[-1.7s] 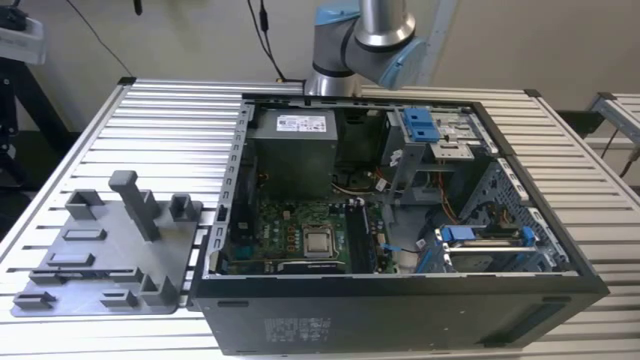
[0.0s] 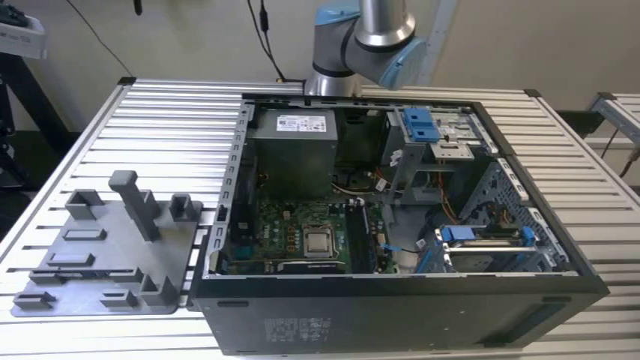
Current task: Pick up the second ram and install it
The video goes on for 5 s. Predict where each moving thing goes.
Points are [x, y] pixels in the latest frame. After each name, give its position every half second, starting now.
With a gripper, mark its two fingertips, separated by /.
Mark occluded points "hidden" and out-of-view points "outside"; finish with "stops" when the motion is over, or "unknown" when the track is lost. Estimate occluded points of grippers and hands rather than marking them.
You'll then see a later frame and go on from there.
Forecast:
gripper: [13, 186]/[13, 186] [16, 182]/[11, 191] [19, 175]/[6, 197] [20, 175]/[6, 198] [20, 174]/[6, 198] [21, 177]/[7, 200] [26, 182]/[12, 205] [31, 187]/[17, 210] [35, 191]/[21, 214] stops

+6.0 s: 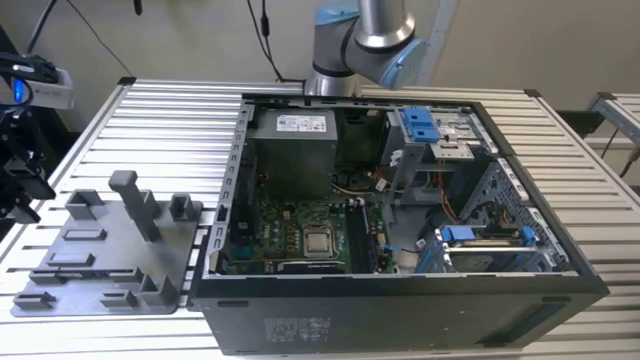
gripper: [44, 203]/[31, 225] [48, 207]/[36, 230] [53, 213]/[41, 235] [57, 217]/[45, 239] [61, 221]/[49, 243] [64, 225]/[53, 247] [68, 229]/[56, 251] [71, 233]/[60, 255] [73, 240]/[62, 262] [75, 245]/[64, 267] [78, 250]/[67, 272]

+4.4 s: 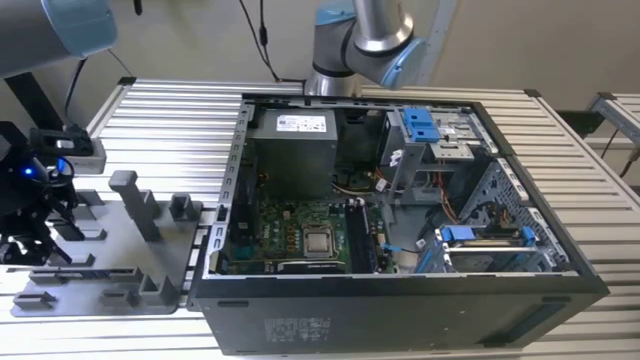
gripper: [75, 244]/[64, 267] [77, 249]/[67, 271] [80, 254]/[70, 276] [82, 258]/[73, 280] [86, 261]/[76, 283] [89, 264]/[80, 286] [92, 266]/[83, 288] stops

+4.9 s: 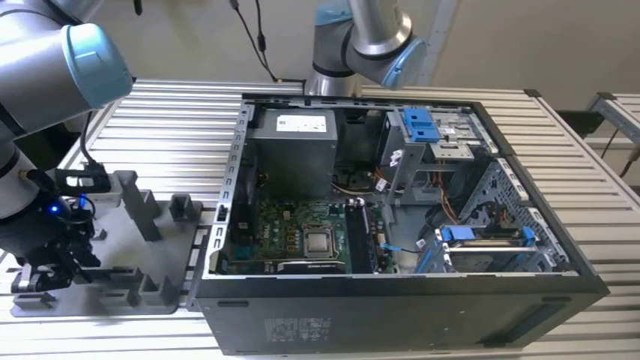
RAM stick: [85, 274] [85, 274] [85, 274] [85, 273] [85, 273] [84, 272] [83, 271] [81, 270] [80, 268] stops
gripper: [92, 270]/[85, 285] [92, 271]/[86, 285] [90, 274]/[87, 282] [89, 276]/[88, 279] [89, 277]/[88, 279] [89, 277]/[88, 279] [89, 276]/[88, 279] [86, 273]/[85, 276] [84, 271]/[83, 274] stops

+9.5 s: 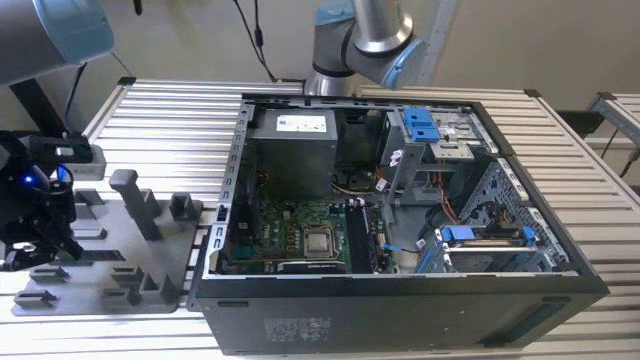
RAM stick: [70, 256] [70, 255] [69, 255] [68, 254] [67, 252] [66, 251] [64, 249] [62, 246] [59, 243] [56, 239] [52, 235]
gripper: [73, 259]/[72, 262] [73, 259]/[71, 261] [72, 258]/[71, 261] [71, 257]/[70, 259] [69, 255]/[68, 258] [69, 254]/[67, 257] [66, 251]/[64, 254] [64, 249]/[63, 252] [61, 247]/[60, 249] [58, 243]/[56, 245] [54, 239]/[52, 241]

